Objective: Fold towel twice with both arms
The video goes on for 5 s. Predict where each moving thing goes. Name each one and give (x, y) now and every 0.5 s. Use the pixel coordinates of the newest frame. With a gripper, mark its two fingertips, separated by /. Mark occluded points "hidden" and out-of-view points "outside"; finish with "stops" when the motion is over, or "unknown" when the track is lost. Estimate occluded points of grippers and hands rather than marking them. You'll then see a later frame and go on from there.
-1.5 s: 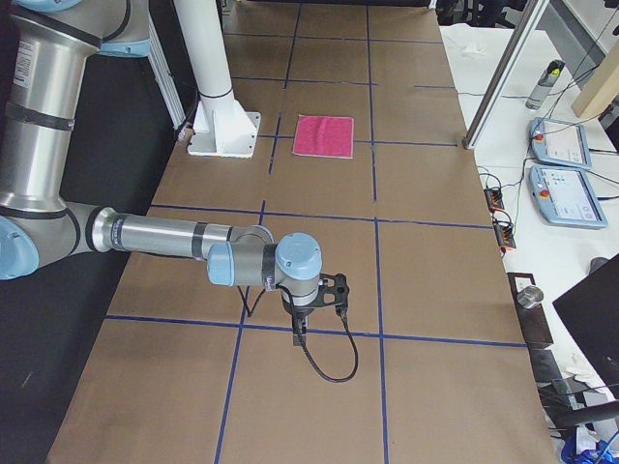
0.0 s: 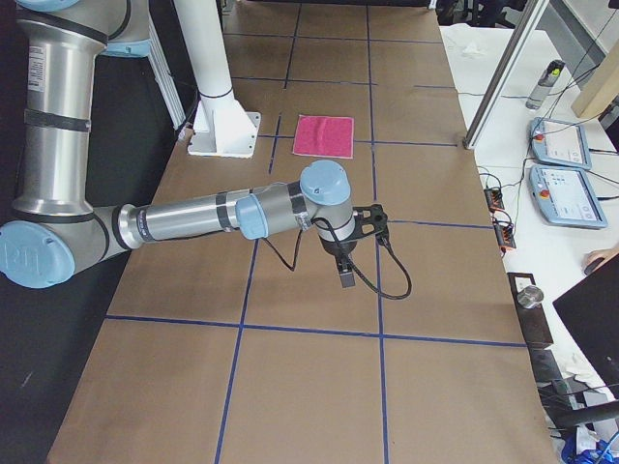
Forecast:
robot's left gripper: outside (364, 6)/(357, 12) (348, 34)/(344, 40) (329, 64)/(328, 72) (316, 88)/(317, 94) (310, 104)/(311, 110) (306, 111)/(307, 116) (302, 114)/(303, 119) stops
robot's right gripper: (343, 250)/(349, 282) (343, 222)/(349, 252) (337, 180)/(339, 208) (328, 159)/(326, 183) (318, 143)/(312, 161) (308, 135)/(302, 151) stops

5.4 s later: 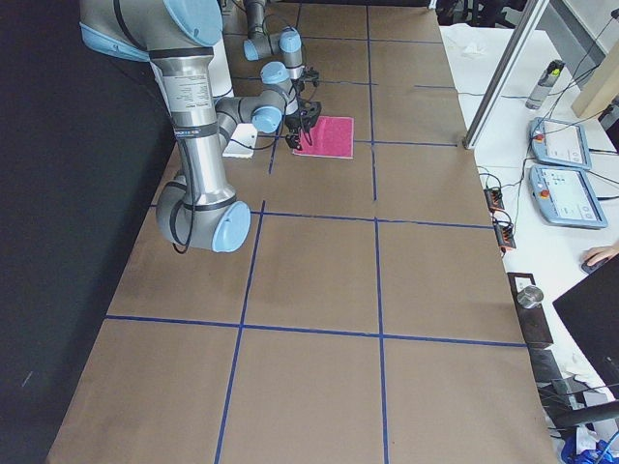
robot's right gripper: (307, 134)/(300, 150) (300, 136)/(293, 151) (295, 141)/(287, 153) (295, 143)/(288, 153) (297, 145)/(290, 154) (297, 148)/(291, 156) (298, 148)/(293, 155) (297, 150)/(293, 155) (297, 150)/(295, 154) (297, 151)/(297, 151) (299, 139)/(299, 139)

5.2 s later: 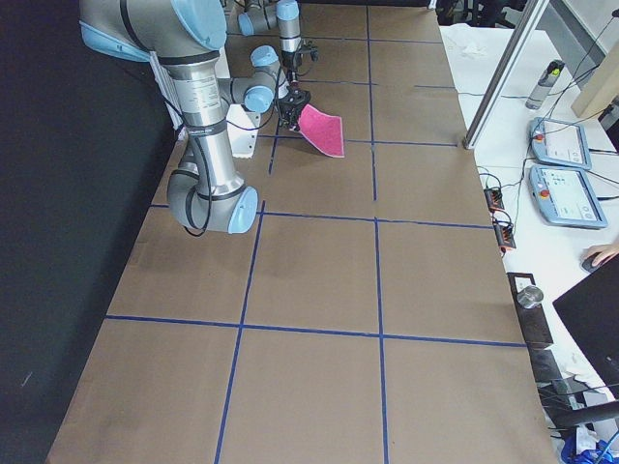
robot's left gripper: (296, 99)/(296, 99) (296, 92)/(296, 92) (308, 99)/(308, 99) (317, 105)/(317, 105) (329, 107)/(329, 108) (342, 96)/(343, 103) (336, 95)/(337, 106) (322, 104)/(323, 114) (315, 112)/(317, 118) (313, 114)/(315, 119) (310, 116)/(312, 121)
robot's right gripper: (298, 130)/(298, 130) (296, 129)/(296, 129) (305, 137)/(305, 137) (318, 139)/(318, 139) (329, 139)/(327, 141) (348, 132)/(341, 143) (357, 134)/(351, 150) (365, 144)/(362, 162) stops

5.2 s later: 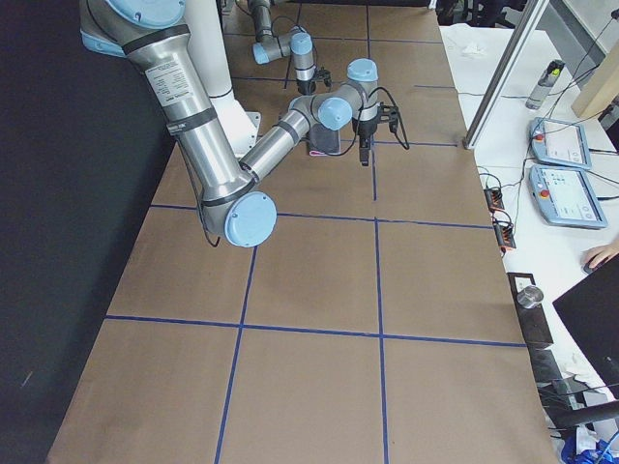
pink and grey towel: (325, 134) (325, 134) (326, 136) (327, 140) (329, 145) (332, 147) stops
robot's left gripper: (310, 116)/(312, 121) (311, 118)/(311, 119) (311, 120)/(311, 120) (317, 132)/(317, 133) (325, 146)/(325, 146) (335, 149)/(335, 150) (343, 137)/(345, 149) (343, 114)/(343, 127) (352, 70)/(346, 82) (364, 24)/(355, 34) (352, 4)/(345, 12)
robot's right gripper: (367, 147)/(365, 165) (367, 146)/(366, 165) (368, 149)/(366, 168) (369, 154)/(367, 173) (369, 156)/(367, 176) (368, 156)/(367, 176) (368, 153)/(366, 173) (366, 158)/(366, 178) (366, 196)/(370, 219) (349, 260)/(358, 289) (320, 304)/(324, 337)

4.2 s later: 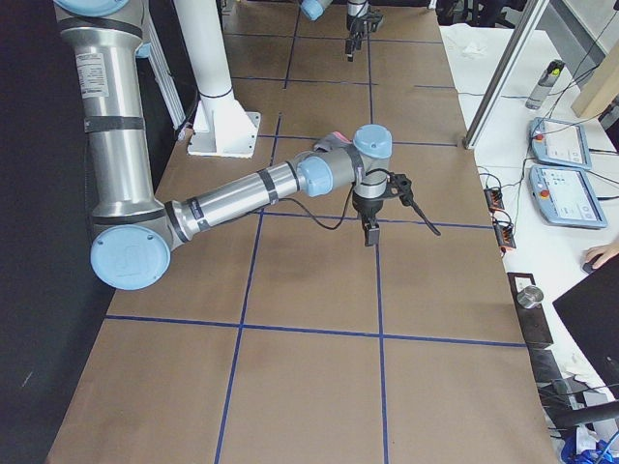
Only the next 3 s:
robot's left gripper: (358, 52)/(350, 63) (362, 12)/(353, 20) outside/(341, 7) outside stops
robot's right gripper: (361, 220)/(368, 245) (338, 283)/(346, 315) (313, 310)/(315, 344) (305, 312)/(305, 347) stops

